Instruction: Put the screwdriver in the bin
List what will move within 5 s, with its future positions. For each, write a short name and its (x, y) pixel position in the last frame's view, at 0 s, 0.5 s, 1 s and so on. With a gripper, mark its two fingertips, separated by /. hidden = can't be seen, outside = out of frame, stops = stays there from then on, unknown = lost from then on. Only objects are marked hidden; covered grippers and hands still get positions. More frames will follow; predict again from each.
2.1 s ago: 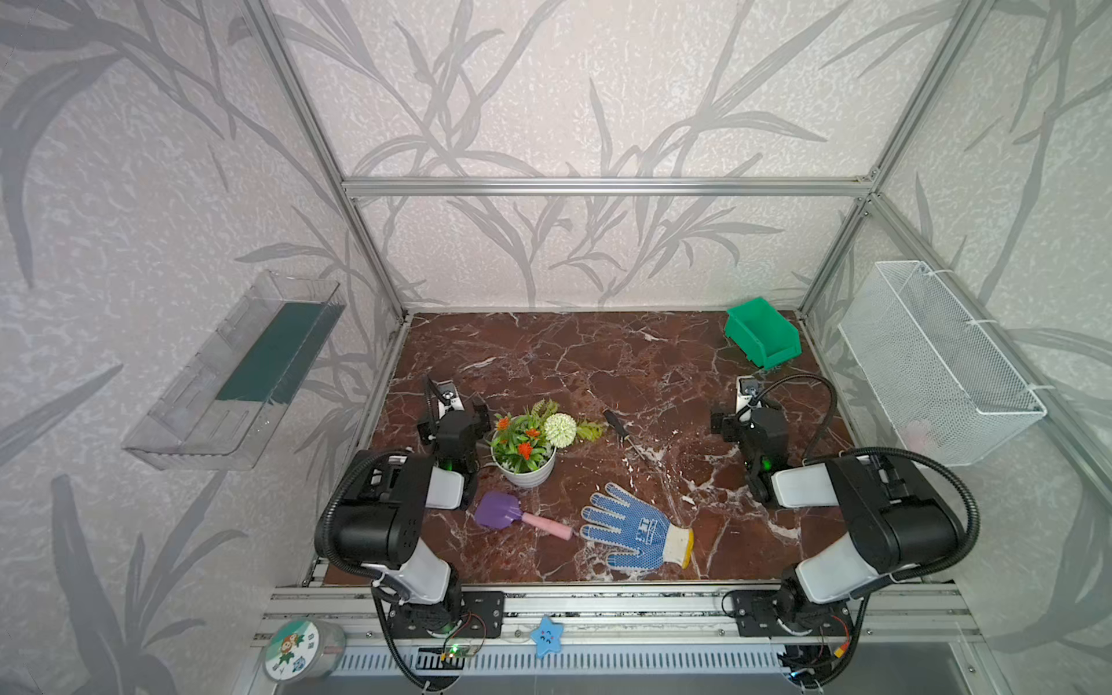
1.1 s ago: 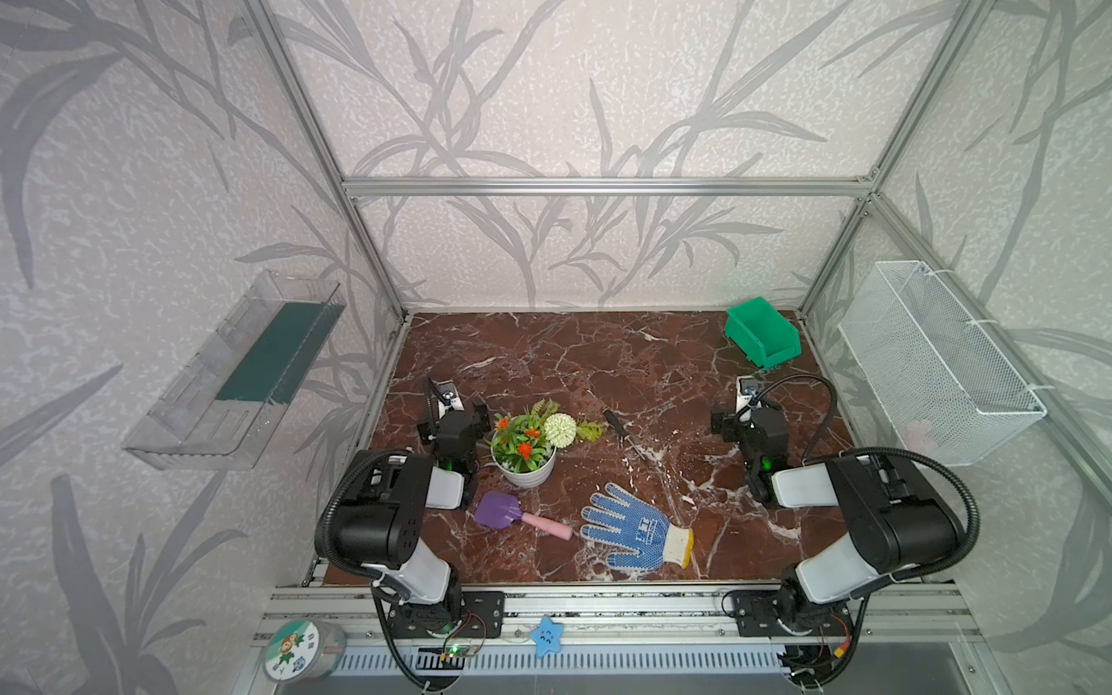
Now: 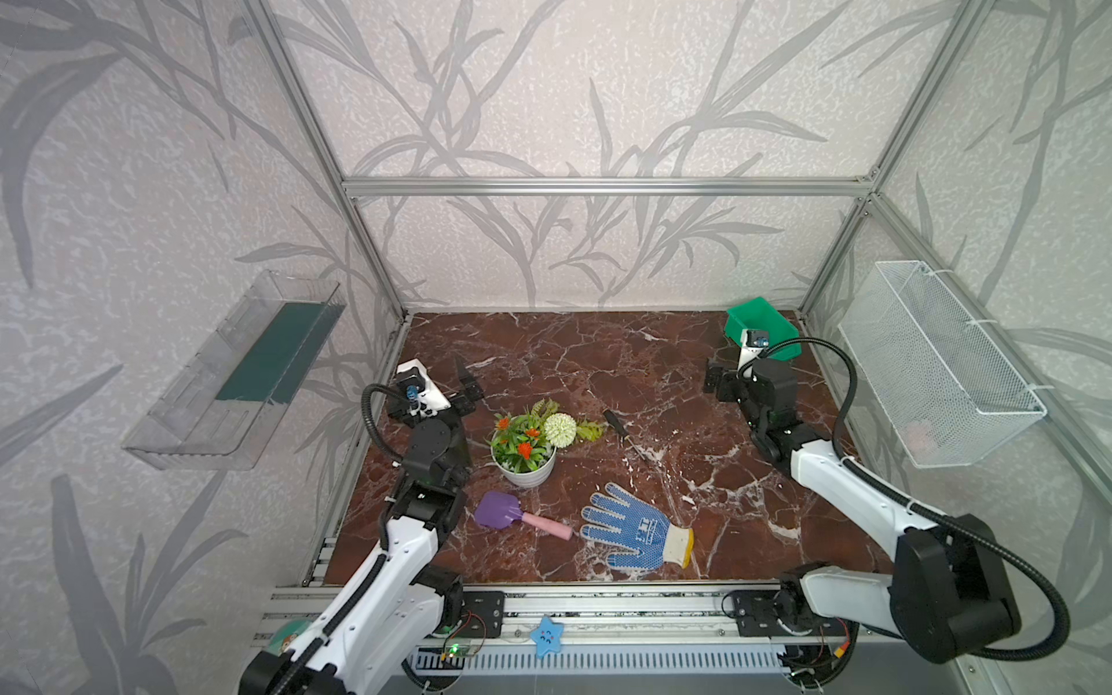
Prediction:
green plastic bin: (763, 332) (763, 332) (763, 334) (761, 335) (759, 346) (710, 374) (678, 394) stops
black and yellow screwdriver: (622, 433) (622, 433) (622, 433) (622, 433) (622, 433) (622, 433) (622, 433) (622, 434) (622, 436) (622, 433) (638, 417)
left gripper: (398, 393)/(464, 367) (591, 360)/(603, 332) (632, 381)/(650, 354) (632, 386)/(646, 358) (625, 393)/(636, 361) (620, 400)/(629, 368) (615, 408)/(624, 374) (591, 398)/(596, 365) (567, 391)/(574, 358) (568, 392)/(575, 359) (577, 388)/(586, 357)
right gripper: (711, 367)/(770, 367) (728, 325)/(764, 327) (730, 328)/(749, 334) (735, 339)/(745, 341) (733, 349)/(742, 351) (686, 383)/(695, 383) (657, 407)/(665, 405) (637, 419)/(649, 413) (608, 435)/(621, 425) (612, 427)/(621, 420) (632, 409)/(640, 403)

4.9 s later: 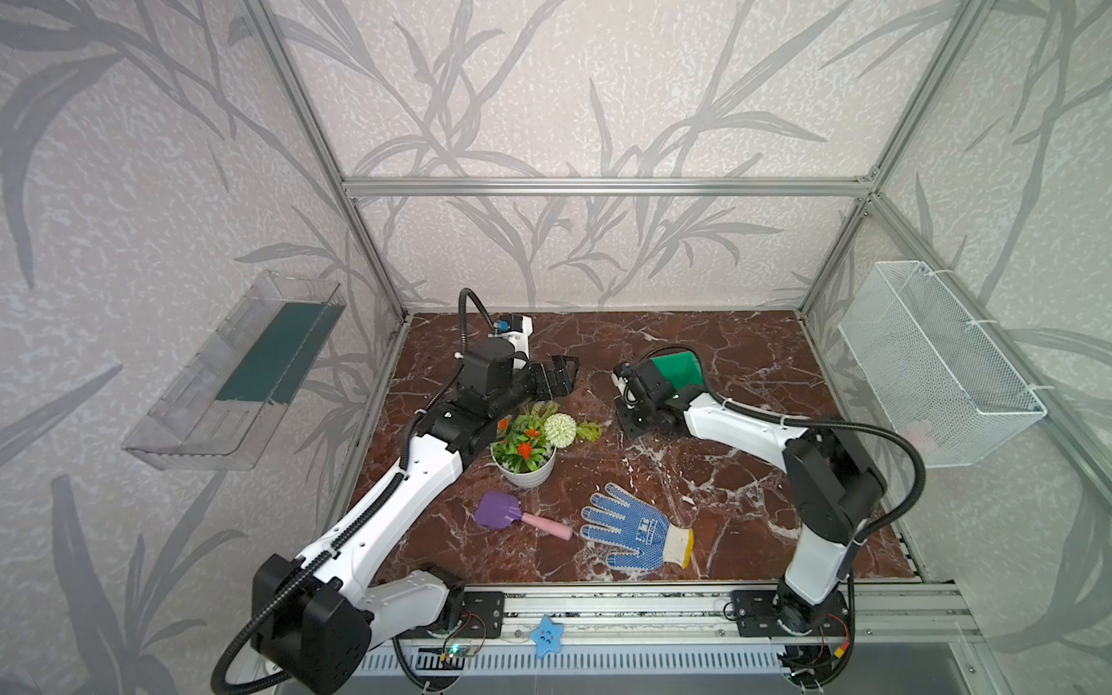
black and yellow screwdriver: (627, 427) (681, 377) (688, 382) (679, 384) (671, 388) stops
left gripper: (568, 389)/(577, 358) (612, 386)/(622, 353) (632, 398)/(641, 365) (632, 401)/(639, 367) (631, 401)/(639, 368) (631, 400)/(638, 367) (581, 378)/(581, 345) (420, 382)/(490, 360) (415, 408)/(474, 390) (411, 421)/(470, 401) (405, 428)/(467, 402)
right gripper: (620, 419)/(629, 414) (679, 368)/(685, 361) (688, 377)/(693, 368) (678, 381)/(685, 372) (672, 387)/(676, 370) (671, 390)/(674, 369) (685, 378)/(692, 356) (705, 391)/(754, 389) (719, 403)/(781, 407) (719, 410)/(786, 414) (715, 411)/(780, 412)

